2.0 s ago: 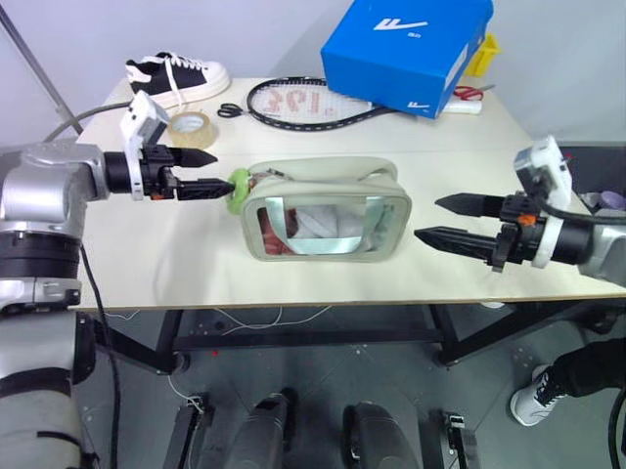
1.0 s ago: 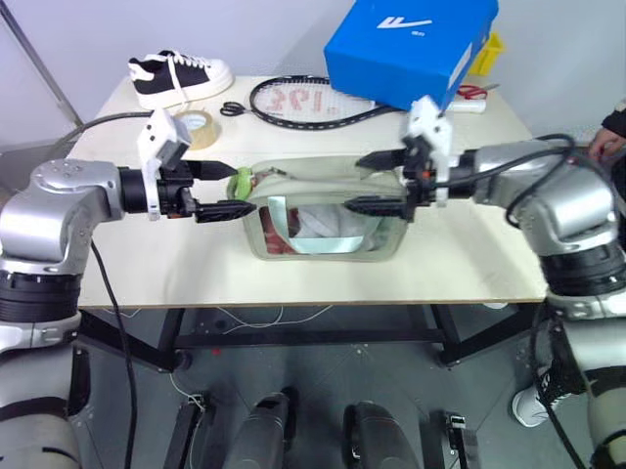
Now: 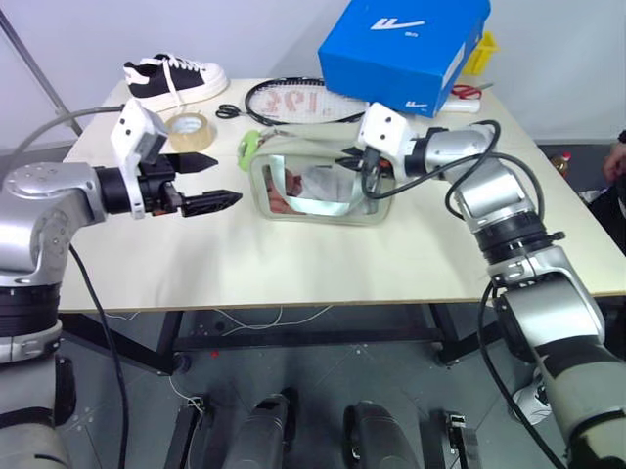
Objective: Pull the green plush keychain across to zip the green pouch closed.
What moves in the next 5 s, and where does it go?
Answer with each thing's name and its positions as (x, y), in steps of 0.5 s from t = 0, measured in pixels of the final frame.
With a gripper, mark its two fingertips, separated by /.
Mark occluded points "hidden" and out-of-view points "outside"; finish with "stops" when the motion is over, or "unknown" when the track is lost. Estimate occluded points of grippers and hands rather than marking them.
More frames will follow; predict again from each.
green zippered pouch: (322, 175) (319, 181) (322, 180) (329, 182) (341, 184) (344, 184) (344, 186) (346, 187) (344, 187) (322, 190) (308, 190)
green plush keychain: (249, 150) (246, 151) (248, 151) (255, 153) (267, 153) (274, 144) (273, 148) (278, 147) (275, 149) (239, 146) (291, 117)
left gripper: (243, 195)/(219, 162) (247, 199)/(225, 166) (245, 185)/(220, 155) (254, 171)/(229, 142) (258, 163)/(233, 139) (286, 156)/(260, 141) (284, 119)/(275, 126) (291, 142)/(273, 143) (281, 154)/(275, 152) (244, 146)/(241, 143) (299, 124)/(295, 120)
right gripper: (335, 161)/(341, 150) (332, 179)/(341, 151) (355, 180)/(364, 150) (362, 182)/(368, 161) (376, 180)/(381, 170) (376, 181)/(382, 172) (376, 186)/(381, 176) (377, 187)/(383, 178) (376, 188)/(381, 178) (360, 179)/(366, 169) (344, 182)/(350, 172)

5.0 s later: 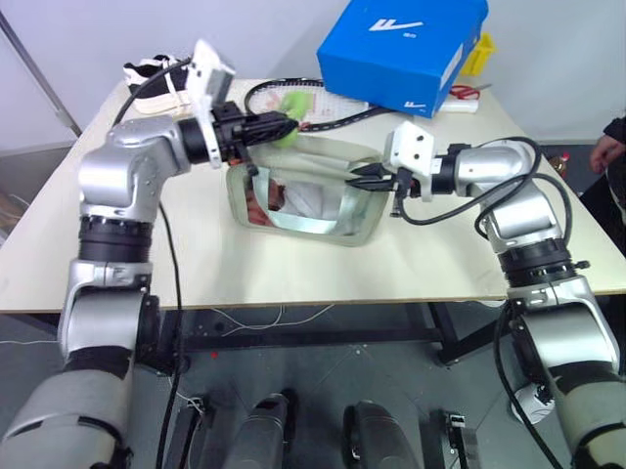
green zippered pouch: (308, 190) (323, 193) (322, 192) (320, 192) (320, 193) (320, 193) (320, 193) (321, 196) (322, 199) (322, 199) (326, 193)
green plush keychain: (291, 117) (277, 122) (262, 136) (256, 146) (255, 148) (255, 147) (254, 149) (253, 155) (253, 160) (257, 153) (296, 118)
left gripper: (299, 124)/(295, 120) (282, 129)/(279, 125) (269, 141)/(266, 137) (252, 152)/(241, 135) (234, 154)/(211, 115) (270, 193)/(243, 164) (260, 183)/(256, 179) (262, 188)/(258, 184) (264, 192)/(260, 189) stops
right gripper: (344, 182)/(350, 172) (360, 178)/(366, 169) (359, 179)/(365, 170) (358, 180)/(364, 170) (357, 181)/(363, 171) (354, 181)/(360, 171) (355, 182)/(361, 172) (312, 172)/(326, 153) (268, 162)/(291, 135) (258, 162)/(272, 142) (300, 125)/(305, 121)

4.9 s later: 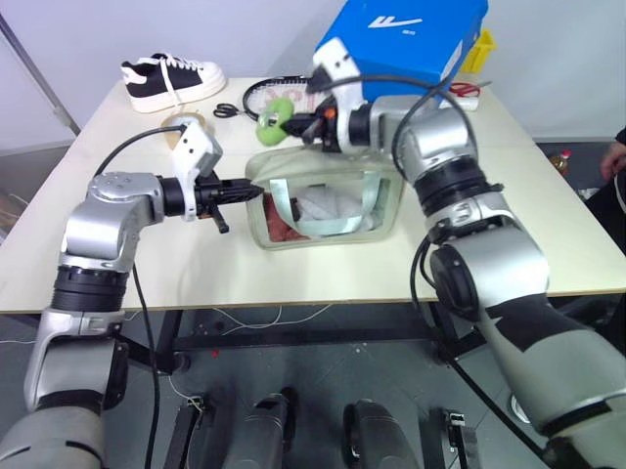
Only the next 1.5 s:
green zippered pouch: (325, 195) (330, 183) (328, 190) (323, 189)
green plush keychain: (275, 121) (382, 107) (412, 163) (418, 180)
right gripper: (280, 126)/(284, 122) (383, 120)/(388, 115) (401, 172)/(406, 167) (421, 179)/(426, 171)

